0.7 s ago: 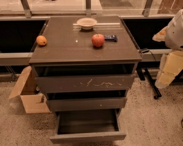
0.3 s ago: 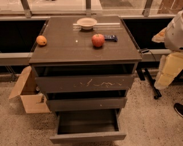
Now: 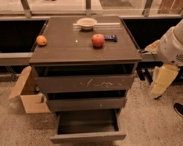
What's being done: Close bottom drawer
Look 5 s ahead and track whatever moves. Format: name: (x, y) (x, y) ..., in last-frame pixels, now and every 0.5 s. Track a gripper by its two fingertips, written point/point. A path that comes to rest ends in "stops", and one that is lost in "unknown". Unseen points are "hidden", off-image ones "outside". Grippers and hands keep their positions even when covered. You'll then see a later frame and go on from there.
robot gripper with yellow fingers: (145, 49)/(152, 96) (132, 68)/(138, 111) (128, 75)/(133, 117) (122, 83)/(129, 124) (116, 96)/(125, 135) (111, 110)/(122, 144) (110, 115)/(122, 145) (111, 117)/(123, 145) (113, 121)/(126, 145) (114, 126)/(128, 145) (112, 133)/(121, 145)

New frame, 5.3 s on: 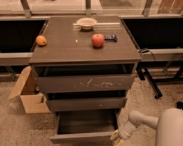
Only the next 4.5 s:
gray bottom drawer: (88, 126) (88, 126) (88, 126) (88, 126) (88, 124) (87, 122) (87, 119) (87, 117) (87, 116) (87, 114)
robot gripper with yellow fingers: (111, 139)/(114, 145) (111, 142)/(113, 145) (108, 144)/(110, 145) (106, 143)/(107, 145) (105, 138)/(110, 145) (104, 132)/(113, 145) (105, 130)/(113, 142) (106, 127)/(112, 139) (108, 128)/(109, 130) (107, 123)/(111, 133)

